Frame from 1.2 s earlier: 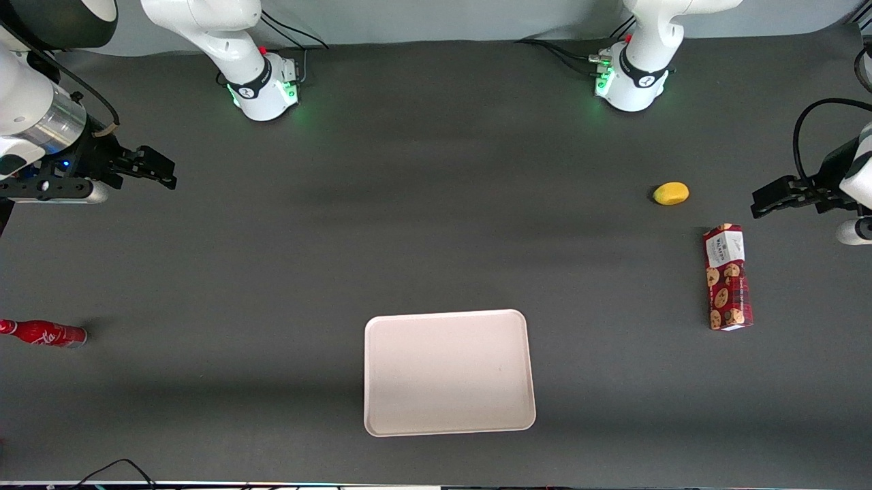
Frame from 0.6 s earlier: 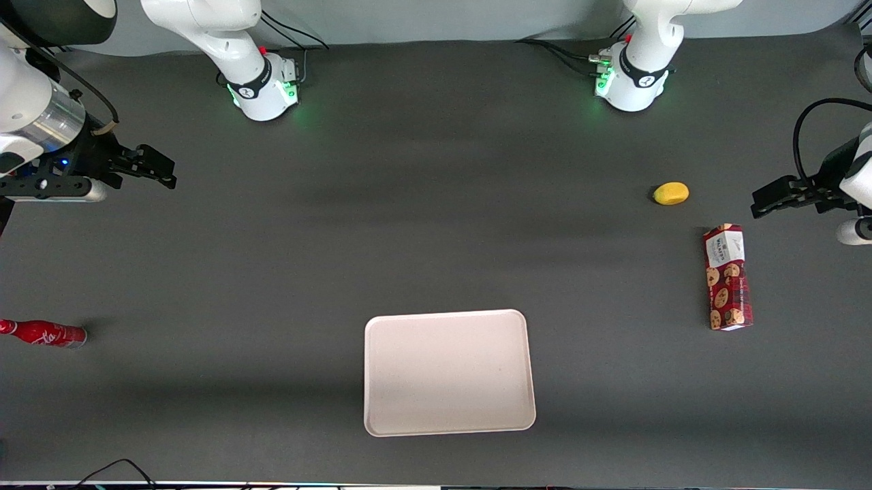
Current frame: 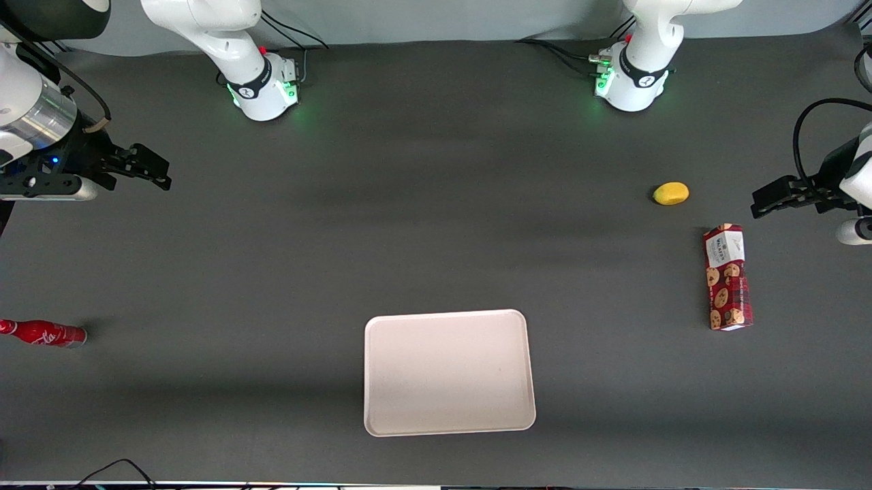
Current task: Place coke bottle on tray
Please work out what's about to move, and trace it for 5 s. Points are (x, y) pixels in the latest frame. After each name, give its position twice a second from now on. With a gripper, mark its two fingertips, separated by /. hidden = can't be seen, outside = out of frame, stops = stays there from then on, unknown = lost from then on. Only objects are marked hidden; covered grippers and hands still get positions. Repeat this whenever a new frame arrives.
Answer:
red coke bottle: (45, 333) (45, 333) (45, 333) (45, 333) (45, 333) (45, 333) (45, 333) (45, 333) (88, 307) (133, 279) (178, 251)
gripper: (118, 186)/(168, 186) (79, 226)/(131, 219) outside/(38, 266) outside/(18, 306) outside/(18, 307) outside/(27, 311) outside/(25, 317) (6, 333)/(20, 322) outside/(4, 319) outside/(9, 287) (132, 238)/(151, 230)

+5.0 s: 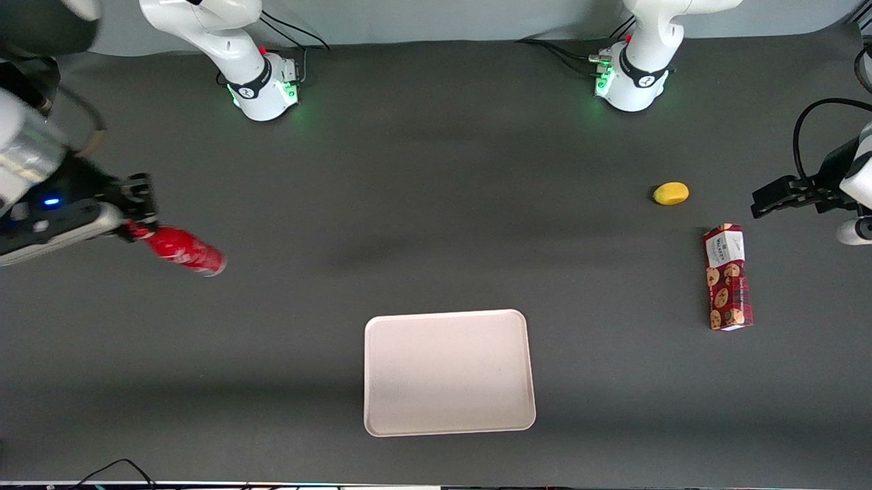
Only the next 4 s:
red coke bottle: (181, 249) (313, 282) (374, 327) (382, 341) (385, 346) stops
gripper: (144, 235)/(163, 228) (277, 264)/(295, 261) (353, 318)/(368, 316) (354, 333)/(369, 332) (365, 339)/(379, 338) (354, 338)/(391, 337) (335, 329)/(382, 328) (251, 248)/(308, 250) (138, 199)/(195, 201)

